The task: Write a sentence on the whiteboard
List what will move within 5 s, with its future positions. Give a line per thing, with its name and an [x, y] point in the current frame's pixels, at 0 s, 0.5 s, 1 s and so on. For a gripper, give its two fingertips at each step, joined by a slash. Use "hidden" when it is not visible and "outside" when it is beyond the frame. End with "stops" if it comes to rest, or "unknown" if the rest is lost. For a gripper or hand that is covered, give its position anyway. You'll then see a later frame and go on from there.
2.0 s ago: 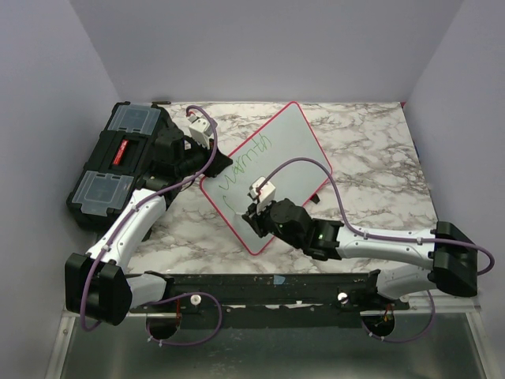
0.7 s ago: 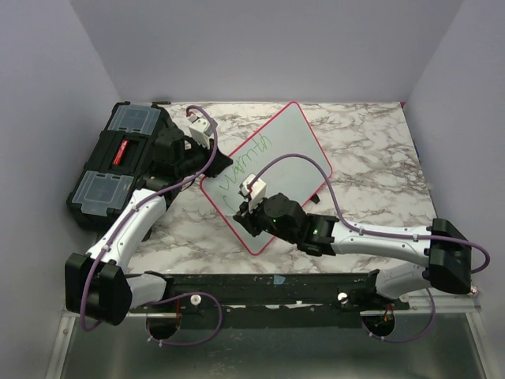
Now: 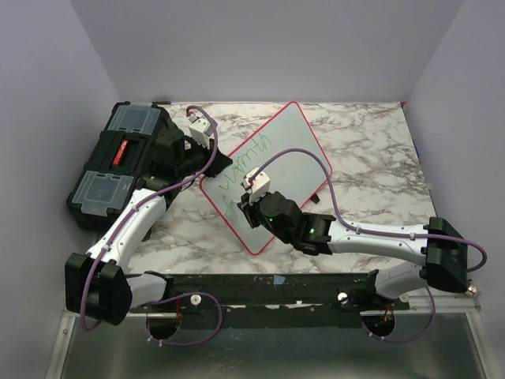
white marker with green ink: [246, 209] [250, 206] [252, 204] [250, 207] [252, 210] [253, 213] [255, 213] [248, 207] [244, 203] [247, 203] [253, 201]
robot's right gripper: [240, 201]/[242, 200] [244, 199]/[246, 198] [245, 200]/[247, 199] [244, 203]/[246, 201] [246, 205]/[247, 203] [248, 208]/[249, 207] [250, 211]/[251, 210] [240, 200]/[241, 199] [238, 196]/[239, 195] [242, 197]/[244, 196] [247, 196]/[248, 195]

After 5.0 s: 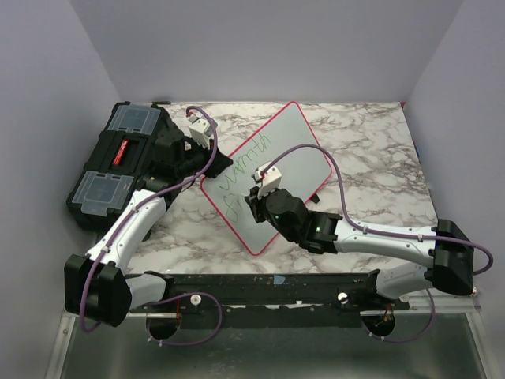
white marker with green ink: [253, 201] [255, 198] [251, 195] [251, 194] [254, 199] [260, 206] [262, 207] [264, 206] [263, 193] [259, 188] [259, 189]
robot's right gripper: [247, 196]/[249, 195] [249, 192]/[251, 191] [244, 188]/[246, 187] [244, 189]/[246, 188] [248, 194]/[250, 193] [253, 201]/[255, 200] [257, 205]/[259, 204] [259, 200]/[260, 199] [257, 188]/[259, 187] [253, 183]/[254, 182] [253, 183]/[254, 182]

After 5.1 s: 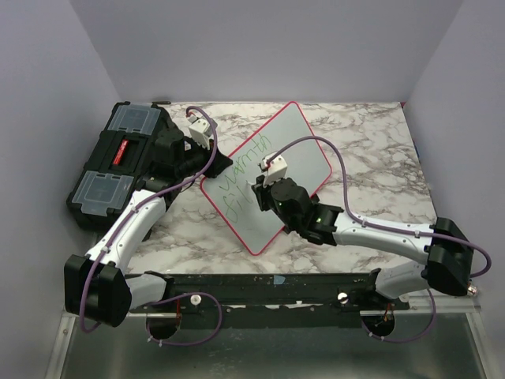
white marker with green ink: [260, 189] [264, 196] [266, 199] [266, 200] [266, 196] [268, 182] [283, 169] [281, 171] [276, 175] [273, 177] [270, 182]
robot's right gripper: [254, 185]/[256, 184] [258, 192]/[260, 191] [263, 198]/[264, 198] [263, 198]/[265, 198] [260, 192]/[262, 191] [263, 175]/[265, 174] [280, 161]/[282, 161] [274, 169]/[276, 169] [271, 171]/[272, 170] [266, 174]/[268, 174] [264, 180]/[265, 179]

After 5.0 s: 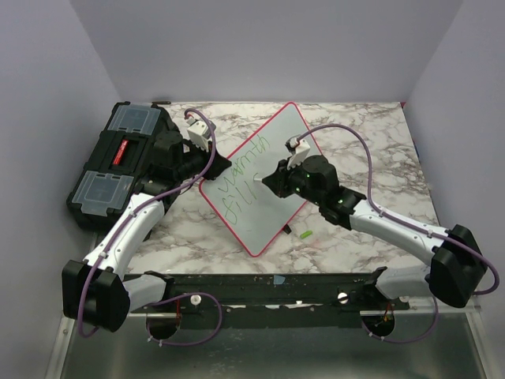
white marker with green ink: [270, 182] [274, 183] [277, 187] [274, 187] [276, 173] [286, 170] [282, 172] [279, 170] [279, 172] [280, 169] [282, 169]
robot's right gripper: [264, 180]/[265, 179] [269, 180]/[271, 180] [273, 185]/[274, 185] [267, 191]/[268, 190] [271, 165]/[273, 164] [282, 166]/[284, 166] [277, 168]/[279, 167] [274, 166]/[275, 166] [276, 172]/[277, 171] [277, 169]/[279, 169] [275, 163]/[277, 162]

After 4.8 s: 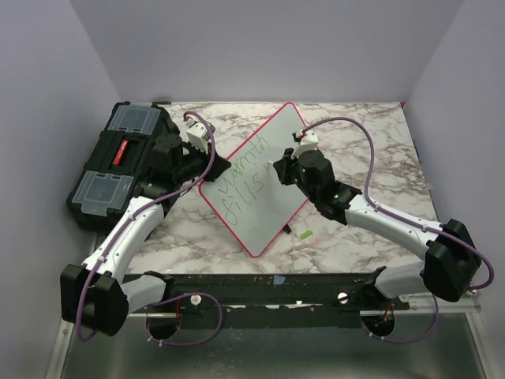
white marker with green ink: [281, 167] [284, 173] [286, 180] [284, 181] [285, 168] [286, 165] [286, 165] [287, 169] [286, 162] stops
robot's right gripper: [276, 163]/[277, 163] [276, 165]/[277, 165] [282, 179]/[283, 178] [278, 180]/[279, 179] [281, 163]/[282, 162] [281, 160]/[283, 159] [280, 162]/[282, 162] [282, 167]/[284, 167] [280, 159]/[282, 159] stops

